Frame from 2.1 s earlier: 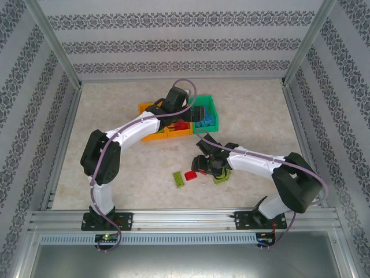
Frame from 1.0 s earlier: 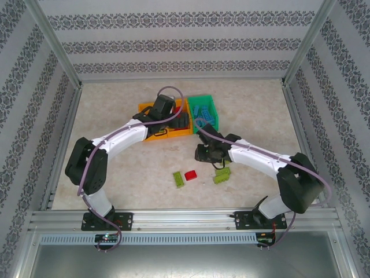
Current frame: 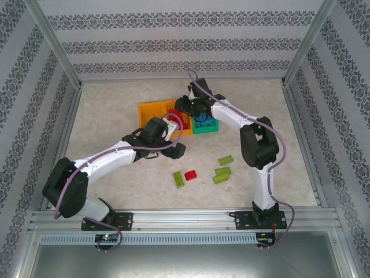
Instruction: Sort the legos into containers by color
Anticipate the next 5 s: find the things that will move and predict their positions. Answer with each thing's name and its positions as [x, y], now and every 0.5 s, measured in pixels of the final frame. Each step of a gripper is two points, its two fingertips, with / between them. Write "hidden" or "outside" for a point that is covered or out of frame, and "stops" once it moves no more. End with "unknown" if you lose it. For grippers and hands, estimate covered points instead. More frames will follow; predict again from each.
red lego brick: [191, 175] [191, 175] [191, 175] [191, 175] hidden hidden hidden hidden hidden [179, 115] [179, 116]
robot's left gripper: [165, 140]/[182, 149] [175, 150]/[187, 164] [178, 153]/[189, 169] [182, 158]/[191, 175] [188, 166]/[195, 181] [191, 169]/[194, 177] [192, 169]/[194, 174] [197, 150]/[200, 156] [183, 116]/[188, 120] [179, 104]/[184, 106] [174, 105]/[183, 109]
robot's right gripper: [176, 108]/[182, 111] [177, 107]/[185, 111] [175, 105]/[186, 111] [178, 98]/[190, 104] [200, 103]/[212, 111] [216, 112]/[228, 120] [221, 118]/[233, 127] [224, 134]/[236, 142] [222, 144]/[235, 151] [221, 150]/[235, 157] [221, 156]/[234, 164]

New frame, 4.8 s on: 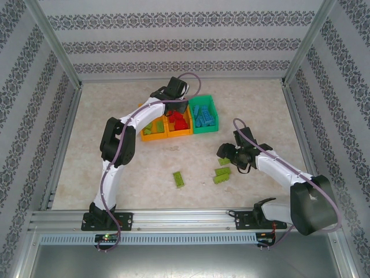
green lego brick: [226, 160] [226, 160] [226, 160] [225, 158] [221, 152] [214, 146] hidden [156, 126] stops
robot's left gripper: [176, 103]/[183, 106] [170, 107]/[182, 111] [166, 113]/[178, 117] [161, 121]/[174, 125] [159, 124]/[171, 127] [154, 127]/[167, 131] [136, 139]/[155, 141] [134, 150]/[154, 149] [146, 165]/[166, 166] [165, 178]/[185, 178] [176, 178]/[186, 177]
robot's right gripper: [221, 154]/[234, 162] [220, 158]/[233, 166] [219, 159]/[233, 165] [218, 158]/[231, 164] [217, 157]/[229, 160] [212, 148]/[218, 148] [179, 128]/[185, 127] [155, 118]/[160, 118] [150, 118]/[162, 119] [174, 113]/[187, 115] [207, 130]/[220, 134]

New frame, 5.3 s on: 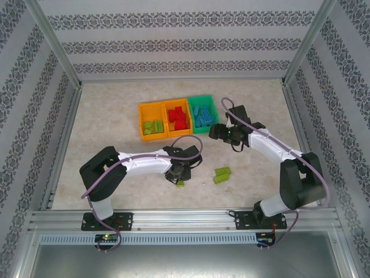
green lego brick: [179, 179] hidden hidden hidden hidden hidden hidden hidden [153, 120] stops
green lego brick: [221, 179] [221, 179] [221, 179] hidden hidden hidden hidden hidden hidden [153, 118] [152, 117]
robot's left gripper: [177, 177]/[183, 177] [164, 141]/[170, 141] [147, 118]/[153, 117] [145, 115]/[162, 112] [151, 128]/[171, 127] [148, 135]/[168, 133] [147, 136]/[166, 134] [141, 139]/[161, 136] [130, 151]/[150, 148] [130, 159]/[150, 158] [136, 162]/[156, 165]
robot's right gripper: [212, 134]/[226, 138] [219, 147]/[233, 151] [215, 166]/[230, 170] [216, 176]/[231, 181] [212, 178]/[231, 179] [213, 180]/[231, 179] [214, 182]/[228, 180] [198, 162]/[211, 161] [162, 122]/[173, 122] [151, 114]/[160, 116] [146, 111]/[161, 116]

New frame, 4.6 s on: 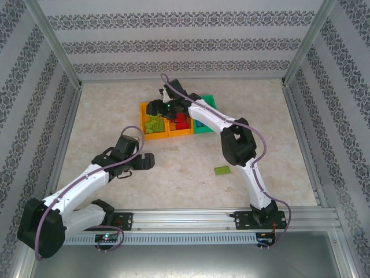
green lego brick: [222, 170] [222, 170] [222, 170] [222, 170] [220, 167] [214, 158] [209, 149] hidden hidden hidden [160, 119]
robot's left gripper: [131, 160]/[151, 160] [142, 162]/[161, 167] [191, 159]/[202, 177] [216, 163]/[221, 180] [224, 168]/[225, 175] [224, 169]/[225, 174] [206, 144]/[210, 149] [159, 112]/[165, 113] [153, 114]/[159, 114] [145, 115]/[164, 114] [130, 119]/[150, 122]
robot's right gripper: [148, 113]/[159, 116] [149, 111]/[164, 116] [213, 117]/[229, 125] [252, 134]/[267, 146] [257, 137]/[272, 150] [256, 137]/[271, 150] [243, 138]/[259, 149] [239, 139]/[256, 149] [239, 139]/[256, 149] [240, 137]/[257, 147] [245, 133]/[265, 137]

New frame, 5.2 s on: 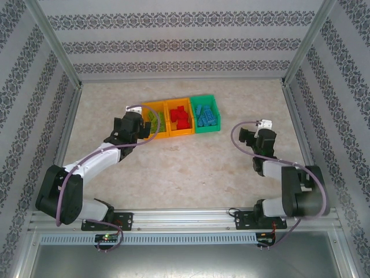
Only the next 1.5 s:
robot's left gripper: [123, 120]/[144, 123] [103, 134]/[123, 133] [111, 132]/[130, 132] [110, 129]/[130, 129]

